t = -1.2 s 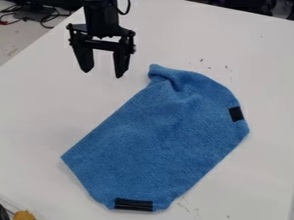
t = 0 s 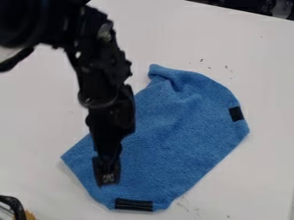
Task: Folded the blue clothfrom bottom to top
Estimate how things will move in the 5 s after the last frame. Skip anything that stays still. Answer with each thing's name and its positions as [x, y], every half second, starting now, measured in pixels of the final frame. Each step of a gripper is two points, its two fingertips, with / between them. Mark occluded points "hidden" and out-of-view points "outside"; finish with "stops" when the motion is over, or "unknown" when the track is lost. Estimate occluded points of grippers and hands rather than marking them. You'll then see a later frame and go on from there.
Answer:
blue cloth: [158, 138] [158, 138] [158, 138] [158, 138] [158, 138] [157, 130] [147, 115] [123, 101] [98, 87] [96, 88] [95, 90]
black robot gripper: [104, 158]/[108, 185] [113, 176]/[117, 200] [122, 193]/[125, 214] [131, 202]/[134, 218] [139, 207]/[143, 218] [129, 200]/[131, 208] [113, 147]/[116, 153] [86, 93]/[89, 97] [59, 39]/[63, 41] [60, 44]/[64, 45] [59, 56]/[64, 56]

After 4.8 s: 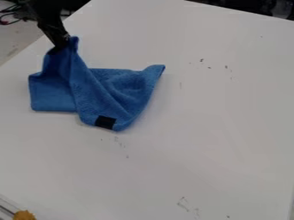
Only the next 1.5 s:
black robot gripper: [61, 47]/[65, 47] [57, 69]/[62, 69] [52, 64]/[69, 77] [76, 86]/[92, 105]

